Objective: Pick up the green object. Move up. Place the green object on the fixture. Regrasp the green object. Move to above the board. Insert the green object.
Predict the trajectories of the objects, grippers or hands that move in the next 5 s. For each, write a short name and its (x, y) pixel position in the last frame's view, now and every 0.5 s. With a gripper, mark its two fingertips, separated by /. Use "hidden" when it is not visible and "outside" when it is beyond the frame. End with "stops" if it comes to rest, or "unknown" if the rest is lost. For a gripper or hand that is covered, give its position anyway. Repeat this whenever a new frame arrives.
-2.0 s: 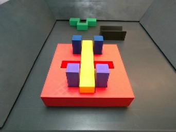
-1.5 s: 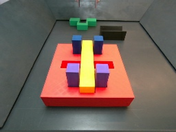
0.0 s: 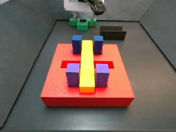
green arch-shaped block: (83, 24) (83, 24) (83, 24) (83, 24) (82, 24) (82, 24) (82, 24) (83, 23) (83, 23) (84, 21) (86, 15)
gripper: (91, 24)/(77, 22) (88, 28)/(74, 26) (87, 27)/(74, 25) (87, 27)/(74, 26) (87, 27)/(74, 26) (87, 28)/(74, 26) (84, 28)/(76, 26) (84, 28)/(78, 27) (84, 28)/(78, 27) (86, 27)/(80, 26) (86, 18)/(80, 18)

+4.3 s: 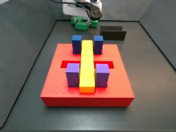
green arch-shaped block: (84, 23) (85, 16) (86, 13) (93, 10) (100, 10) (105, 9) (109, 9) (115, 11) (120, 15) (121, 18) (122, 18)
gripper: (85, 28)/(79, 27) (87, 22)/(80, 21) (88, 17)/(81, 16) (95, 13)/(88, 12) (102, 12)/(95, 12) (108, 10)/(100, 10) (113, 9)/(105, 10) (119, 10)/(111, 11) (127, 14)/(119, 15) (127, 14)/(119, 16) (128, 14)/(120, 15)

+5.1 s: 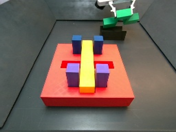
green arch-shaped block: (122, 18) (120, 21) (118, 23) (117, 26) (114, 27) stops
gripper: (128, 14)/(119, 16) (126, 16)/(117, 17) (124, 21)/(116, 22) (122, 25)/(114, 25) (119, 25)/(111, 26) (120, 27)/(112, 27) (125, 27)/(108, 27) (128, 16)/(110, 17) (129, 10)/(110, 10) (125, 13)/(107, 12) (123, 14)/(104, 13)

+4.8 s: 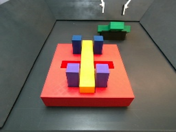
gripper: (123, 14)/(103, 12) (126, 16)/(105, 16) (128, 18)/(106, 19) (129, 17)/(108, 21) (134, 15)/(113, 20) (138, 15)/(116, 17) (139, 12)/(118, 12) (136, 6)/(116, 8) (135, 9)/(115, 10) (139, 12)/(119, 11) (130, 17)/(111, 16)

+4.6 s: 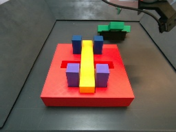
gripper: (138, 12)/(118, 12) (128, 18)/(110, 17) (126, 22)/(108, 21) (125, 26)/(107, 25) (124, 27)/(106, 26) (123, 27)/(106, 26) (122, 29)/(105, 28) (123, 28)/(106, 27) (122, 28)/(106, 26) (118, 27)/(111, 26) (118, 25)/(111, 25)

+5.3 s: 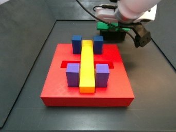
green arch-shaped block: (114, 25) (114, 25) (117, 10) hidden hidden hidden hidden (97, 1) (109, 3) (104, 14) (99, 24)
gripper: (119, 25)/(111, 24) (119, 25)/(111, 24) (123, 7)/(114, 6) outside outside outside outside outside outside (115, 3)/(98, 4) (105, 21)/(88, 21)

